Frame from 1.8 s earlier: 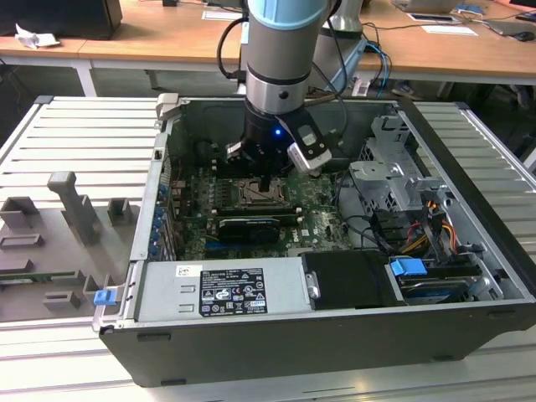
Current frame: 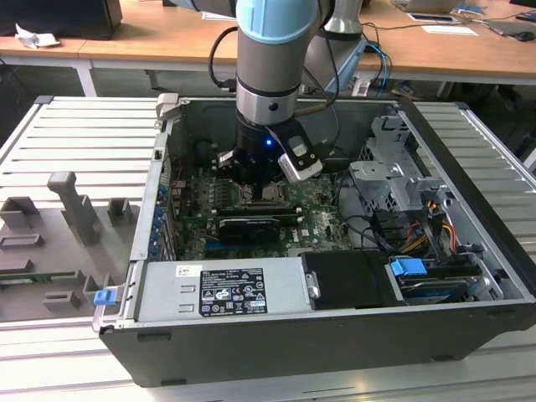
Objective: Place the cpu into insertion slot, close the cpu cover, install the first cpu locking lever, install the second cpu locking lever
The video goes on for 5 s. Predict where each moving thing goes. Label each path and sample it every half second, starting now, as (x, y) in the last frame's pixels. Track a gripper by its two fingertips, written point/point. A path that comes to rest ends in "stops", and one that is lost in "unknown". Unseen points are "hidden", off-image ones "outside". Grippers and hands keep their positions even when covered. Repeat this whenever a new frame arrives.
gripper: (258, 200)/(258, 200) (257, 203)/(257, 203) (257, 204)/(257, 204) (257, 204)/(257, 204) (257, 205)/(257, 205) (257, 206)/(257, 206) (257, 205)/(256, 205) (255, 204)/(254, 204) (250, 204)/(250, 204) (246, 205)/(246, 205) (245, 206)/(245, 206)

